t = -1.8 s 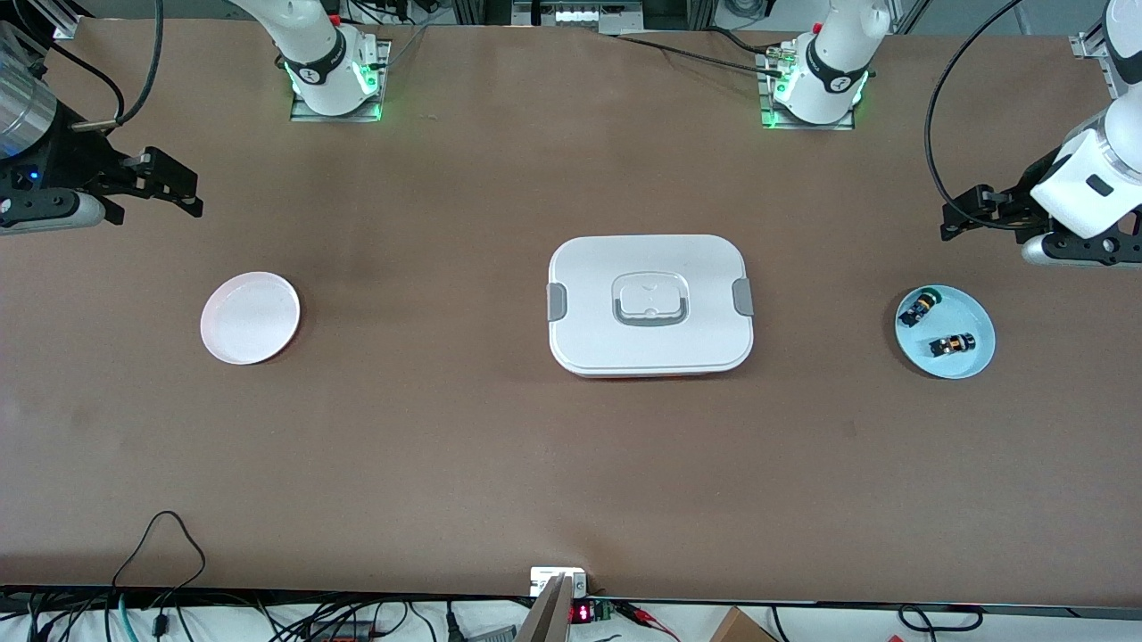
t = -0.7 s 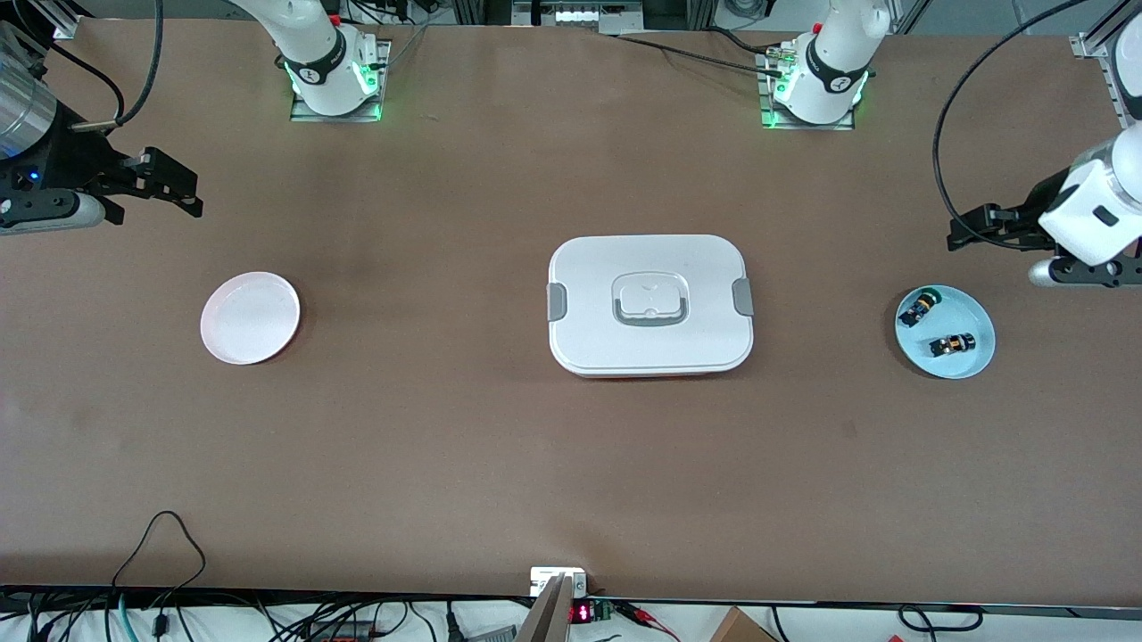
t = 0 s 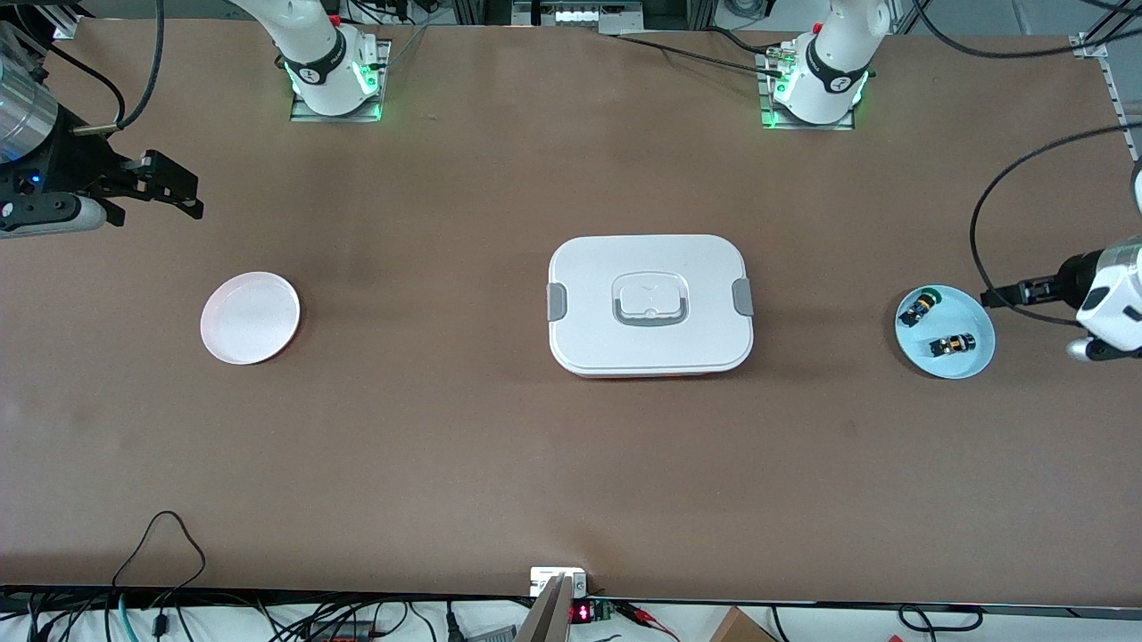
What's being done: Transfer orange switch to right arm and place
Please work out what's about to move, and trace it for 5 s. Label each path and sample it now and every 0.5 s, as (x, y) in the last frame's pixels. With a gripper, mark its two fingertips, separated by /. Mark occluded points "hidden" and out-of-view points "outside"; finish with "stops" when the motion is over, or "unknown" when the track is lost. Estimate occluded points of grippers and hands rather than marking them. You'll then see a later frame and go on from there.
orange and black switch: (953, 344) (953, 344) (953, 344) (953, 344) (954, 343) (957, 338) (960, 334) (904, 324) (842, 311) (759, 289) (681, 269)
robot's left gripper: (984, 300)/(1040, 291) (968, 351)/(1016, 342) (951, 355)/(997, 349) (940, 351)/(985, 345) (933, 348)/(973, 343) (935, 348)/(967, 345) (944, 336)/(979, 334) (910, 323)/(939, 323) (822, 306)/(851, 321) (736, 260)/(746, 295) (676, 241)/(671, 289)
robot's right gripper: (129, 219)/(200, 212) (129, 219)/(200, 213) (128, 219)/(200, 213) (126, 219)/(197, 213) (125, 219)/(197, 213) (125, 219)/(197, 213) (125, 219)/(197, 213) (125, 219)/(196, 213) (124, 219)/(196, 213) (147, 230)/(215, 223) (165, 238)/(228, 231)

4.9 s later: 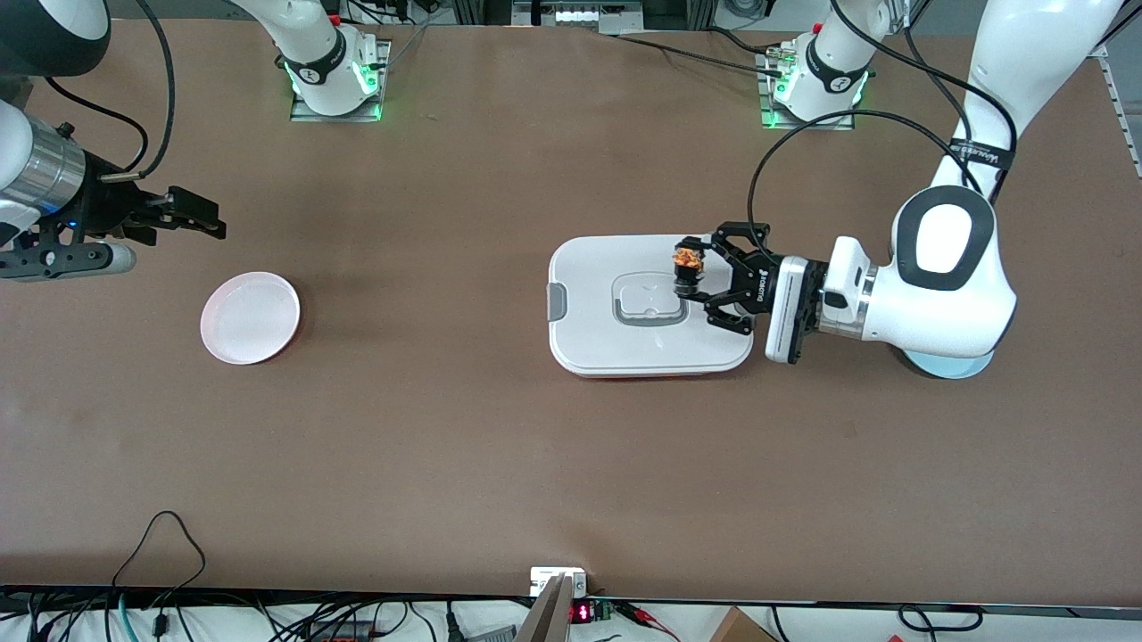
orange and black switch: (687, 269) (640, 267) (593, 265) (576, 264) stops
robot's left gripper: (682, 243)/(678, 289) (608, 243)/(606, 294) (567, 239)/(570, 291) (568, 240)/(571, 292) (568, 239)/(571, 291) stops
robot's right gripper: (161, 238)/(224, 232) (223, 225)/(277, 210) (330, 210)/(358, 191) (441, 224)/(444, 221) (540, 238)/(533, 246) (549, 247)/(538, 258) (571, 260)/(561, 272) (584, 260)/(577, 270) (591, 259)/(586, 267) stops

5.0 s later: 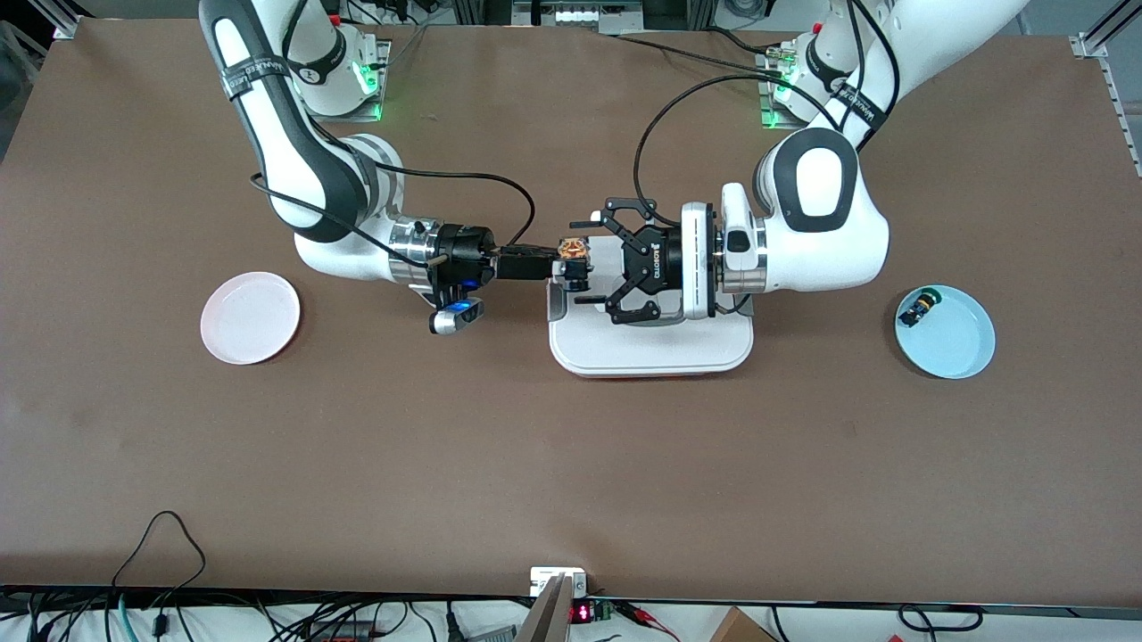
orange and black switch: (575, 264) (570, 265) (528, 283) (475, 296) (417, 292) (355, 284) (280, 290) (257, 305) (257, 314) stops
robot's left gripper: (570, 231)/(574, 296) (578, 222)/(579, 292) (637, 188)/(632, 259) (731, 179)/(739, 236) (811, 189)/(852, 231) (888, 220)/(954, 248) (952, 223)/(1027, 228) stops
robot's right gripper: (594, 262)/(591, 266) (590, 265)/(587, 269) (547, 286)/(542, 290) (498, 297)/(492, 301) (434, 291)/(434, 291) (359, 282)/(371, 277) (270, 296)/(289, 291) (247, 316)/(266, 313) (249, 326)/(266, 324) (243, 330)/(266, 327) (167, 318)/(224, 309)

